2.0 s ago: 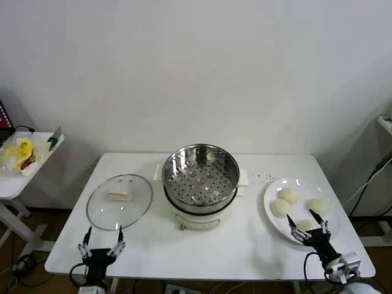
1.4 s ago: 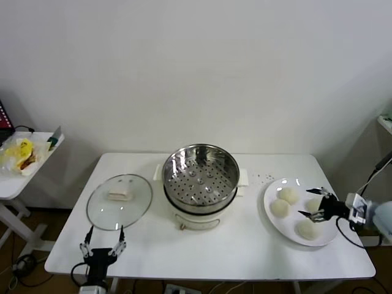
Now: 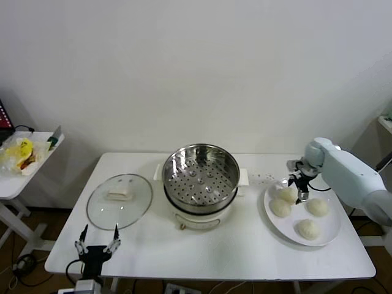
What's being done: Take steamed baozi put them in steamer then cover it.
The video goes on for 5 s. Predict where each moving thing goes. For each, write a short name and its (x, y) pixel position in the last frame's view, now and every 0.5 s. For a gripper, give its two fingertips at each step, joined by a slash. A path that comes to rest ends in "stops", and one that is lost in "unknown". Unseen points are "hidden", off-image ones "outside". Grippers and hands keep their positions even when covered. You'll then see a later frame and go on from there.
white baozi: (288, 196) (287, 194) (286, 192) (265, 164) (242, 147) (225, 155) (207, 164) (204, 165) stops
robot's left gripper: (87, 224)/(115, 223) (87, 225)/(115, 224) (87, 225)/(115, 224) (87, 227)/(116, 226) (89, 227)/(118, 226) (88, 226)/(117, 226) (87, 227)/(116, 227) (86, 229)/(115, 228) (86, 231)/(115, 231) (83, 233)/(113, 233) (79, 238)/(110, 237)
robot's right gripper: (290, 188)/(296, 206) (288, 189)/(294, 205) (288, 182)/(295, 197) (263, 145)/(274, 159) (214, 140)/(231, 149) (199, 154)/(217, 157) (196, 164)/(216, 166) (197, 160)/(218, 164) (226, 138)/(244, 153) (277, 162)/(286, 183) (289, 192)/(294, 212)

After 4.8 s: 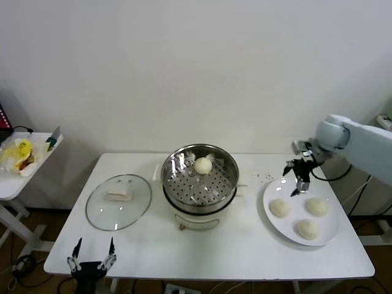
white baozi: (281, 208) (281, 208) (280, 208) (280, 205) (272, 183) (246, 144) (205, 147) (190, 170) (185, 180) stops
robot's left gripper: (81, 238)/(111, 236) (74, 240)/(105, 238) (73, 241)/(104, 239) (71, 242)/(103, 239) (78, 242)/(109, 240) (85, 239)/(116, 239) (86, 236)/(117, 236) (86, 235)/(117, 235) (84, 236)/(115, 236) (83, 237)/(114, 237) (86, 239)/(117, 239)
robot's right gripper: (288, 183)/(294, 203) (285, 199)/(290, 219) (279, 199)/(283, 218) (280, 201)/(283, 217) (275, 169)/(277, 184) (236, 131)/(238, 147) (199, 147)/(202, 163) (185, 169)/(188, 185) (186, 171)/(191, 190) (211, 153)/(217, 172) (269, 166)/(278, 187)

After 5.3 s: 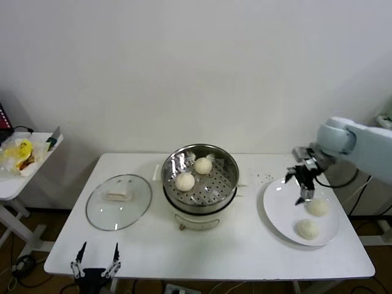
white baozi: (308, 229) (308, 229) (308, 229) (307, 229) (302, 211) (270, 179) (236, 157) (220, 178) (207, 195) stops
robot's left gripper: (85, 242)/(116, 242) (81, 248)/(112, 247) (80, 249)/(111, 248) (80, 251)/(110, 250) (78, 251)/(109, 250) (81, 247)/(112, 246) (79, 246)/(110, 245) (73, 246)/(105, 245) (73, 247)/(104, 245) (75, 246)/(107, 245) (81, 242)/(112, 242)
robot's right gripper: (292, 190)/(302, 212) (310, 214)/(320, 236) (307, 219)/(317, 242) (306, 221)/(315, 239) (299, 203)/(310, 220) (263, 153)/(282, 163) (217, 160)/(239, 162) (200, 191)/(221, 189) (195, 195)/(219, 192) (212, 164)/(236, 170) (285, 161)/(299, 181)

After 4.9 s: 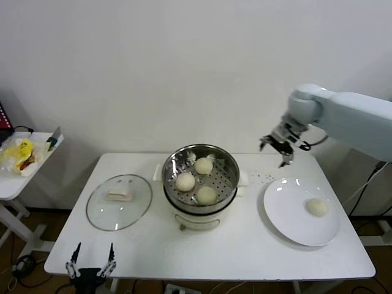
white baozi: (317, 207) (317, 207) (317, 207) (317, 207) (315, 204) (312, 191) (283, 180) (248, 169) (217, 165) (219, 176) (220, 178)
robot's left gripper: (80, 242)/(111, 242) (80, 243)/(111, 242) (78, 244)/(109, 244) (78, 245)/(109, 245) (78, 246)/(109, 245) (80, 245)/(111, 244) (91, 241)/(121, 243) (99, 238)/(130, 240) (97, 238)/(127, 241) stops
robot's right gripper: (272, 155)/(288, 173) (317, 187)/(327, 208) (328, 198)/(336, 218) (318, 197)/(325, 217) (316, 200)/(322, 216) (314, 189)/(318, 204) (281, 143)/(284, 158) (237, 137)/(239, 153) (219, 160)/(222, 175) (221, 170)/(224, 185) (221, 167)/(225, 186)

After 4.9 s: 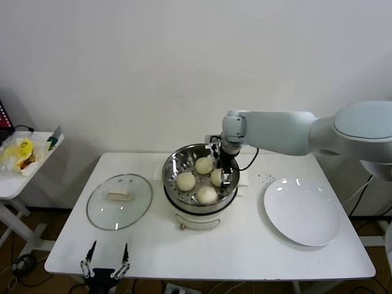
glass lid with white handle: (119, 202) (119, 202) (119, 202) (119, 202) (119, 202) (119, 202) (119, 202) (119, 202) (119, 202) (112, 197) (100, 189)
robot's left gripper: (96, 240)/(126, 242) (93, 237)/(123, 239) (91, 226)/(121, 228) (92, 211)/(122, 216) (99, 195)/(121, 207) (114, 189)/(120, 204) (115, 184)/(117, 199) (115, 176)/(116, 190) (118, 173)/(120, 185) (117, 178)/(118, 182) (105, 174)/(105, 175)
robot's right gripper: (221, 169)/(224, 187) (222, 147)/(224, 166) (225, 123)/(221, 143) (245, 113)/(231, 129) (288, 129)/(266, 136) (331, 160)/(305, 162) (350, 179)/(322, 179) (356, 188)/(328, 188) (352, 194)/(324, 194) (350, 194)/(322, 195) (349, 190)/(322, 192)

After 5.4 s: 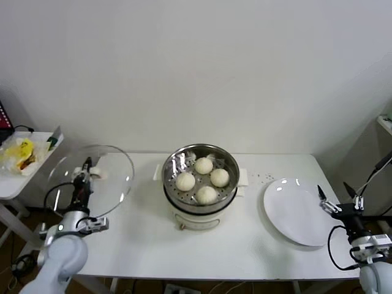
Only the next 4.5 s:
glass lid with white handle: (90, 183) (123, 171) (171, 167) (203, 170) (203, 173) (201, 174) stops
robot's left gripper: (89, 158)/(90, 160) (118, 143)/(119, 144) (169, 137)/(169, 139) (201, 144)/(201, 145) (201, 147)/(201, 149) (200, 147)/(200, 149) (200, 149)/(200, 151) (197, 145)/(198, 156) (181, 146)/(187, 165) (145, 146)/(161, 164)
robot's right gripper: (345, 184)/(318, 186) (333, 179)/(307, 183) (333, 180)/(308, 183) (340, 183)/(314, 186) (341, 184)/(314, 186) (342, 184)/(315, 186) (341, 184)/(315, 186) (341, 184)/(315, 187) (341, 182)/(315, 185) (336, 184)/(311, 187)

